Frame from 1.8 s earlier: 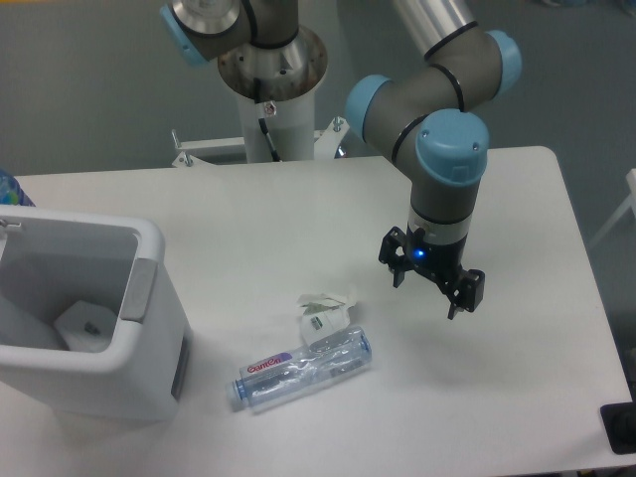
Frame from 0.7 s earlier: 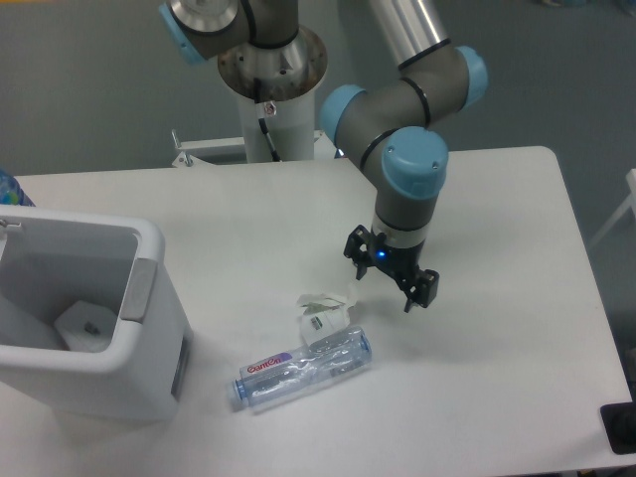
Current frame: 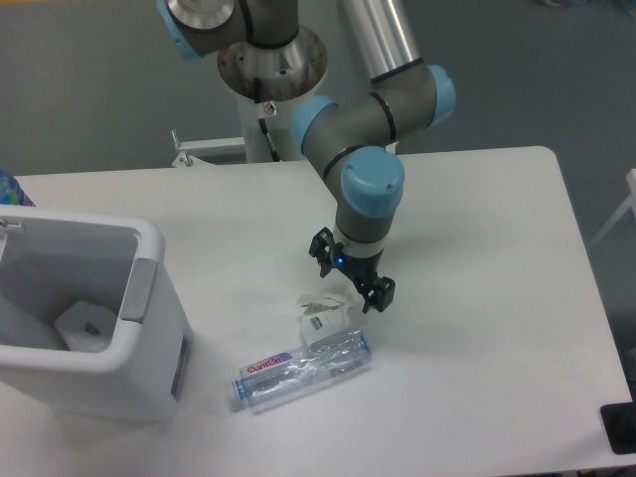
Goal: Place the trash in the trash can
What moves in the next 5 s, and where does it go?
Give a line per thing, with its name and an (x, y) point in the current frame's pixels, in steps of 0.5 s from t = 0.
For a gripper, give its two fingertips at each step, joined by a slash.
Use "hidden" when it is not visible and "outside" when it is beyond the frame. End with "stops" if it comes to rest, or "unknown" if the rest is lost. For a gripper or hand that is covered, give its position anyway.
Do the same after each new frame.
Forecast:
crumpled white and green wrapper: (325, 316) (323, 317) (321, 317) (322, 306) (315, 314) (275, 322) (152, 266) (93, 323) (85, 341) stops
gripper: (365, 307)/(326, 275) (362, 318)/(324, 284) (345, 303)/(345, 303) (350, 305)/(350, 305) (358, 313)/(358, 313) (316, 331)/(316, 331) (204, 277)/(204, 277) (104, 277)/(78, 252) (131, 300)/(78, 248) (312, 388)/(247, 345) (343, 410)/(292, 372)

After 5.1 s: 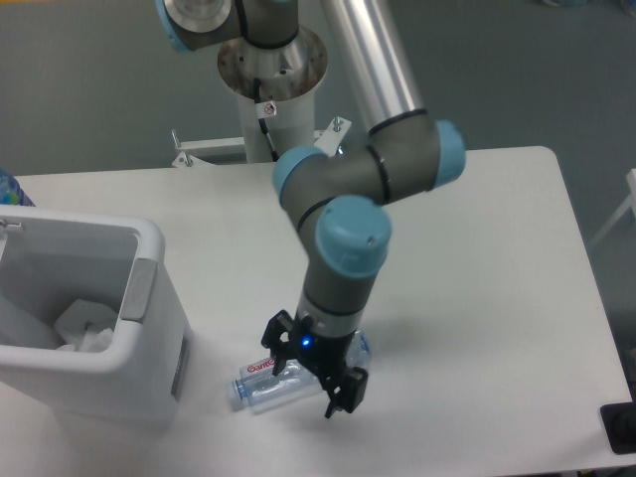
clear plastic water bottle: (302, 370) (302, 370) (302, 370) (302, 369) (302, 369) (325, 378) (310, 384) (248, 349) (159, 317) (71, 285) (58, 278)
gripper: (330, 411)/(282, 373) (299, 416)/(259, 373) (277, 402)/(242, 359) (286, 409)/(252, 366) (276, 398)/(265, 385) (313, 407)/(300, 395) (308, 412)/(289, 396) (241, 369)/(216, 348) (74, 289)/(49, 258) outside (17, 311)/outside

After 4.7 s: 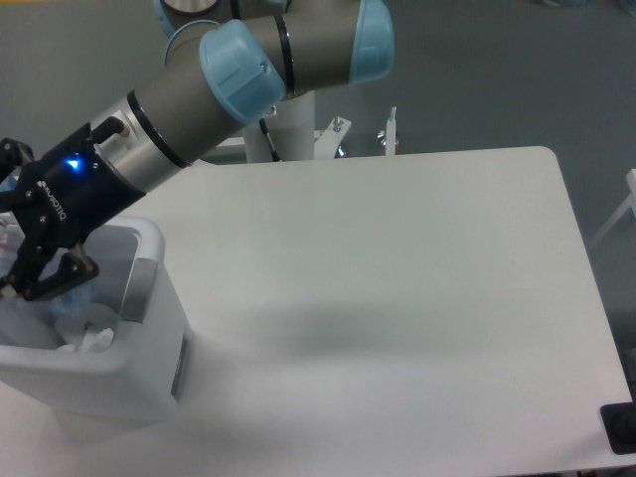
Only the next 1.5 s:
clear plastic water bottle: (42, 274) (66, 280) (90, 286) (109, 290)
gripper: outside (60, 319)/(7, 242) (335, 366)/(269, 318) (445, 374)/(379, 344)

